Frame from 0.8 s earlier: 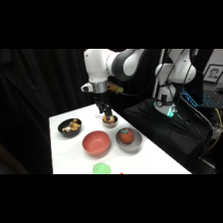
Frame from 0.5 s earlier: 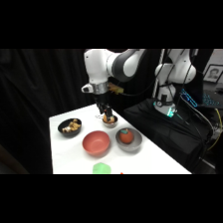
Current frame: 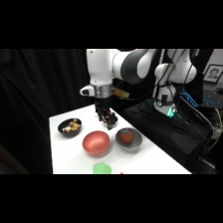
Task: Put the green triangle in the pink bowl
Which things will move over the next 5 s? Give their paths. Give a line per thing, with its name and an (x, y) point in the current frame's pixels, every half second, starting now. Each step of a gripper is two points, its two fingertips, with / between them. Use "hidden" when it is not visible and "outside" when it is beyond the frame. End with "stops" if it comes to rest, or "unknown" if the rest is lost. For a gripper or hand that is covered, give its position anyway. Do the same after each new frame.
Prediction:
green triangle: (102, 170) (102, 170) (102, 170) (102, 170) (102, 170) (101, 170) (100, 170) (100, 163) (98, 148) (96, 140) (96, 142)
gripper: (101, 120)/(110, 129) (93, 138)/(102, 151) (92, 155)/(99, 171) (96, 163)/(103, 180) (96, 165)/(102, 182) (95, 170)/(98, 179) (96, 172)/(97, 175) (95, 165)/(96, 168) (94, 147)/(94, 149) (93, 134)/(93, 136) (93, 134)/(94, 135)

